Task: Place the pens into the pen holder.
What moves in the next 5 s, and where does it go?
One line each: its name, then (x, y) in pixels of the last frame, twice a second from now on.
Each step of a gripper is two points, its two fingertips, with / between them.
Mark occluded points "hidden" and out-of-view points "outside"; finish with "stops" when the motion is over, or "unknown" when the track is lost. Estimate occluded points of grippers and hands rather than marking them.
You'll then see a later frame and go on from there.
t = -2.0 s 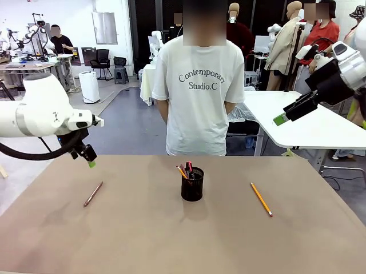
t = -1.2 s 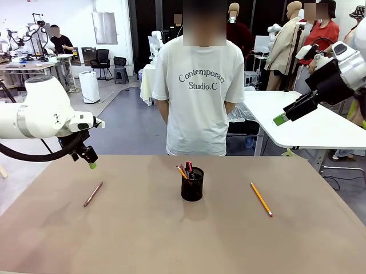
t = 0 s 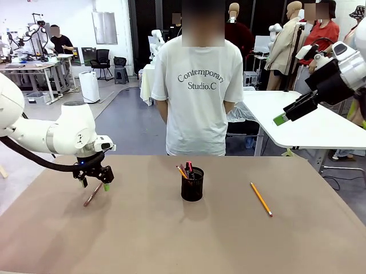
brown metallic pen: (93, 194) (93, 194) (93, 194) (94, 193) (100, 187) (120, 169) (129, 157) (130, 151) (133, 150) (150, 147) (176, 148)
robot's left gripper: (106, 190)/(86, 187) (105, 192)/(86, 189) (101, 192)/(90, 190) (97, 191)/(95, 190) (101, 186)/(99, 186) (124, 165)/(123, 165) (131, 153)/(130, 152) (131, 148)/(132, 148) (133, 147)/(133, 146) (152, 143)/(152, 142) (175, 139)/(175, 137)

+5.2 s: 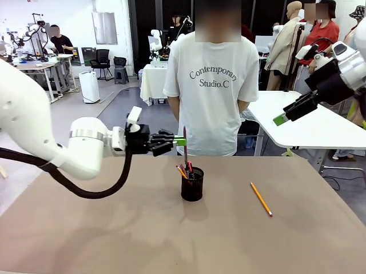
brown metallic pen: (185, 148) (196, 155) (195, 160) (195, 165) (194, 171) (194, 175) (194, 180) stops
robot's left gripper: (185, 141)/(185, 139) (197, 149)/(197, 147) (196, 149)/(196, 147) (196, 156)/(196, 155) (195, 160)/(196, 153) (193, 162)/(193, 149) (192, 163)/(192, 148) (189, 165)/(190, 151) (158, 156)/(163, 140) (130, 141)/(134, 127) (122, 138)/(123, 124)

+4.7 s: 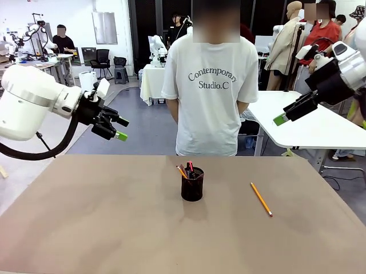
robot's right gripper: (285, 112)/(276, 122) (285, 112)/(276, 122) (285, 112)/(276, 122) (285, 112)/(276, 122) (285, 112)/(276, 122) (285, 112)/(276, 122) (286, 122)/(267, 130) (296, 141)/(272, 148) (295, 149)/(271, 155) (288, 157)/(264, 162) (274, 169)/(253, 173)

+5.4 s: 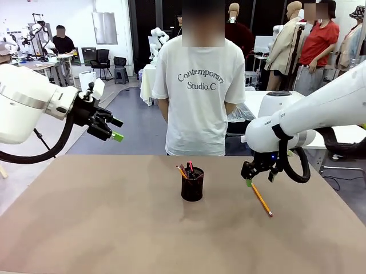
yellow pencil: (261, 199) (261, 199) (261, 199) (261, 199) (261, 199) (261, 199) (258, 199) (234, 167) (227, 135) (222, 116) (219, 121)
robot's right gripper: (271, 180)/(250, 184) (272, 187)/(250, 190) (270, 188)/(249, 190) (269, 189)/(247, 190) (267, 191)/(249, 192) (261, 190)/(253, 191) (255, 190)/(253, 190) (229, 158)/(228, 158) (222, 122)/(221, 122) (220, 104)/(220, 104) (220, 103)/(220, 103)

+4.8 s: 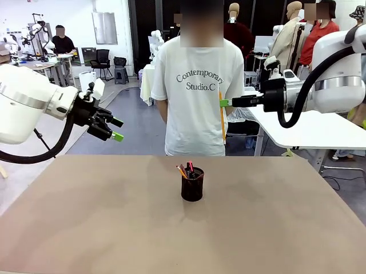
yellow pencil: (222, 116) (214, 128) (208, 137) (201, 146) (195, 154) (194, 157) (195, 166) (198, 178) stops
robot's right gripper: (220, 103)/(220, 103) (212, 115)/(212, 116) (197, 135)/(197, 135) (193, 140)/(193, 141) (194, 141)/(194, 142) (191, 145)/(191, 146) (192, 145)/(192, 148) (195, 142)/(194, 151) (196, 141)/(196, 153) (197, 141)/(197, 153) (206, 138)/(209, 148)

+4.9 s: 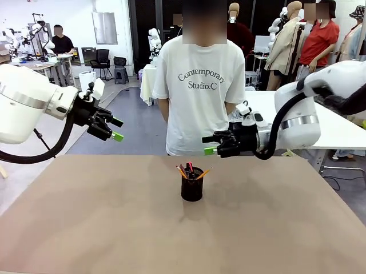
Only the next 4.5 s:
robot's right gripper: (203, 140)/(205, 151) (217, 123)/(221, 132) (234, 110)/(238, 120) (254, 110)/(258, 119) stops

